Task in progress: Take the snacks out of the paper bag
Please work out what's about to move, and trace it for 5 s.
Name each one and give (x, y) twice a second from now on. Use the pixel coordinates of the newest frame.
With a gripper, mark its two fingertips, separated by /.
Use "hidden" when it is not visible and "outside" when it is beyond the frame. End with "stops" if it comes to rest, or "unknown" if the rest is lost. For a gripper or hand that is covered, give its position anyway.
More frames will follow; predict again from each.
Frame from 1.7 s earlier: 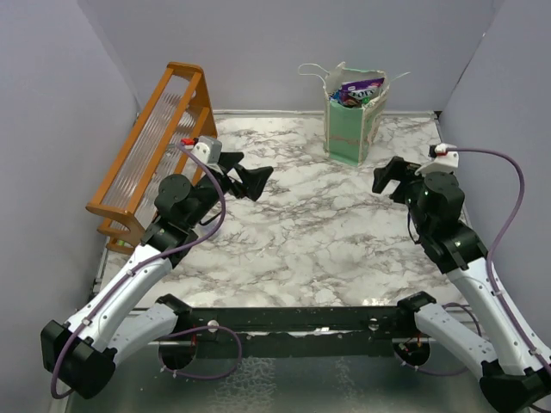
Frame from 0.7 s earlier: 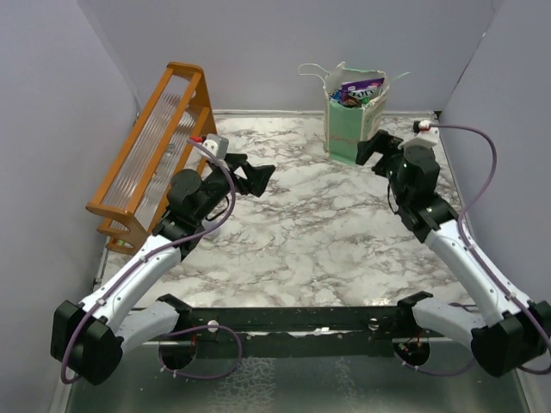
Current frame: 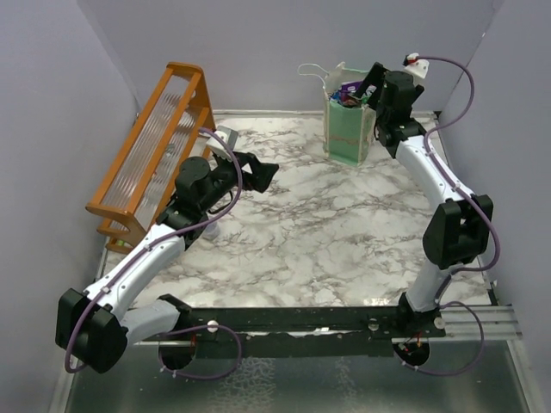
green paper bag: (354, 116) (353, 116) (352, 116) (350, 125) (346, 153) (347, 194) stops
purple candy packet: (361, 93) (359, 92) (358, 92) (357, 103) (356, 137) (357, 178) stops
small blue candy packet: (337, 96) (336, 96) (335, 96) (334, 105) (333, 131) (325, 175) stops
green and yellow candy packet: hidden hidden hidden hidden (342, 150) (346, 194) stops
robot's left gripper: (254, 155)/(278, 164) (256, 156)/(279, 165) (251, 154)/(274, 162) (247, 150)/(269, 157) (248, 151)/(269, 159) (262, 194)/(277, 199) (277, 175)/(293, 170) (306, 151)/(315, 146) (315, 141)/(318, 140) (326, 135)/(329, 135) (335, 129)/(336, 129)
robot's right gripper: (364, 83)/(392, 97) (367, 82)/(386, 89) (373, 83)/(379, 86) (364, 95)/(364, 96) (353, 150)/(354, 150) (377, 186)/(378, 186) (381, 195)/(382, 195) (386, 196)/(387, 196) (390, 196)/(391, 195) stops

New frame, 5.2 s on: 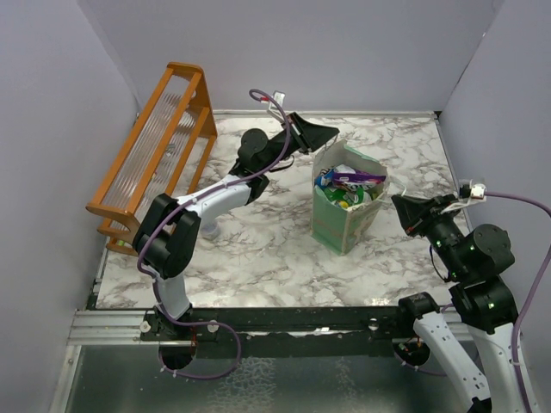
green paper bag: (347, 197) (347, 197) (349, 198) (346, 196) (289, 187) (249, 185) stops
purple candy packet: (357, 182) (357, 182) (362, 183) (360, 181) (306, 179) (269, 189) (276, 185) (280, 179) stops
small blue candy packet: (325, 178) (325, 178) (329, 178) (327, 175) (278, 166) (246, 170) (259, 166) (265, 167) (267, 169) (266, 171) (262, 177)
green and yellow candy packet: (346, 197) (346, 197) (349, 198) (346, 195) (285, 183) (246, 183) (263, 185) (270, 188) (272, 190) hidden hidden
green and yellow candy packet: hidden hidden hidden hidden hidden (250, 197) (267, 200) (274, 200) (274, 201) hidden hidden
robot's left gripper: (335, 129)/(337, 128) (338, 144)/(342, 146) (350, 138)/(350, 139) (310, 126)/(310, 126) (256, 102)/(256, 102) (254, 125)/(254, 125) (266, 124)/(266, 124) (264, 124)/(264, 124) (264, 128)/(264, 128) (262, 131)/(262, 131) (260, 134)/(260, 134)
robot's right gripper: (393, 195)/(395, 195) (394, 196)/(396, 195) (394, 196)/(396, 195) (381, 200)/(383, 199) (320, 209)/(321, 208) (303, 223)/(307, 218) (289, 238)/(301, 226) (275, 209)/(292, 195) (284, 202)/(296, 192) (277, 203)/(296, 190) (278, 190)/(284, 187)

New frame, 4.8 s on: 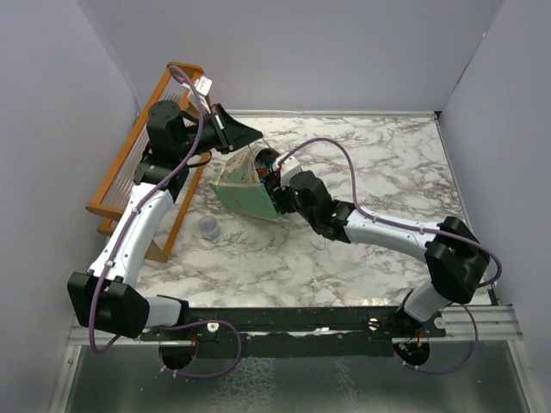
green paper bag: (252, 186) (254, 188) (256, 189) (257, 191) stops
purple candy packet: (279, 178) (288, 182) (298, 186) (310, 187) (336, 170) (363, 152) (367, 125) (368, 143) stops
small blue candy packet: (263, 175) (260, 180) (257, 185) (255, 190) (255, 190) (255, 190) (255, 190) (255, 191) (258, 197) stops
robot's left gripper: (261, 132)/(261, 132) (259, 134)/(259, 134) (257, 132)/(257, 132) (254, 132)/(254, 132) (253, 133)/(253, 133) (253, 133)/(253, 133) (253, 135)/(253, 135) (252, 140)/(252, 140) (251, 147)/(251, 147) stops
robot's right gripper: (276, 194)/(289, 185) (279, 190)/(281, 189) (282, 188)/(282, 188) (320, 184)/(321, 184) (359, 169)/(360, 169) (367, 149)/(368, 149) (378, 119)/(378, 120) (376, 151)/(380, 162) (355, 185)/(366, 195) (297, 234)/(307, 222) (259, 207)/(269, 201)

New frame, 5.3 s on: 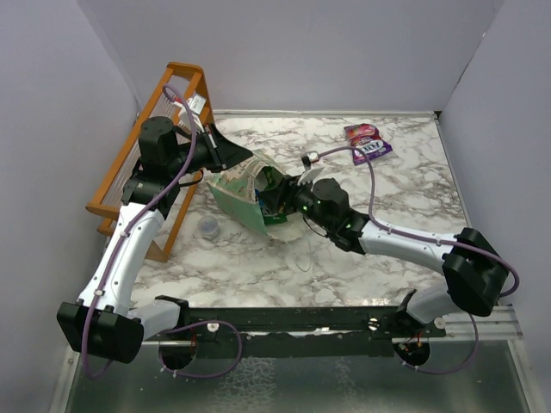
small blue candy packet: (260, 200) (267, 200) (275, 200) (283, 200) (347, 194) (365, 176) (362, 170) (365, 170) stops
robot's right gripper: (259, 194)/(271, 192) (250, 189)/(264, 186) (255, 194)/(258, 194) (289, 195)/(289, 194) (356, 189)/(357, 189) (370, 168)/(370, 169) (373, 167)/(374, 168) (381, 168)/(382, 184) (357, 192)/(367, 203) (312, 240)/(322, 229) (278, 226)/(291, 219)

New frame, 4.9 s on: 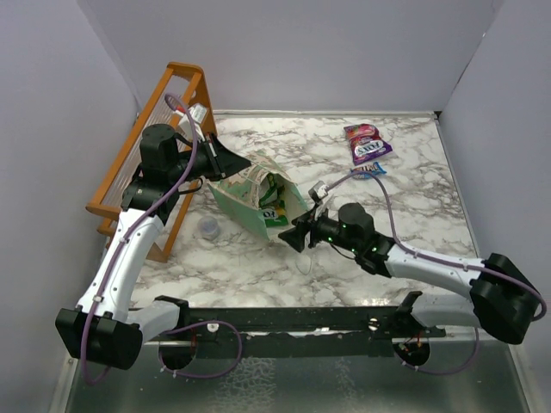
green and yellow candy packet: (269, 191) (271, 192) (270, 193) (268, 195) (266, 197) (269, 201) (296, 217) (334, 197) (368, 180) (377, 188) (381, 194)
robot's left gripper: (250, 161)/(250, 161) (250, 163)/(250, 163) (250, 166)/(250, 166) (250, 164)/(250, 164) (250, 167)/(250, 167) (250, 167)/(250, 167) (250, 168)/(250, 168) (250, 172)/(250, 172) stops
robot's right gripper: (280, 233)/(292, 221) (269, 215)/(285, 205) (252, 198)/(272, 198) (245, 183)/(269, 192) (263, 202)/(270, 205) (268, 206)/(269, 207) (294, 227)/(295, 227) (336, 207)/(337, 207) (367, 169)/(369, 169) (387, 195)/(388, 196) (375, 195)/(385, 214)

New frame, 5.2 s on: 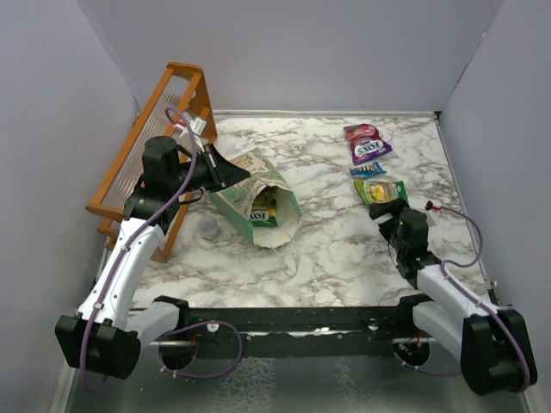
green and yellow candy packet: (263, 209) (263, 209) (263, 209) (263, 209) (262, 209) (261, 208) (262, 212) (271, 225) (290, 234) (322, 234) (356, 229)
robot's right gripper: (372, 206)/(385, 224) (333, 213)/(349, 221) (285, 244)/(302, 241) (263, 235)/(282, 234) (262, 224)/(281, 225) (258, 218)/(271, 219) (271, 217)/(271, 217) (279, 225)/(279, 225) (302, 242)/(302, 242) (333, 236)/(333, 235) (361, 226)/(362, 226)

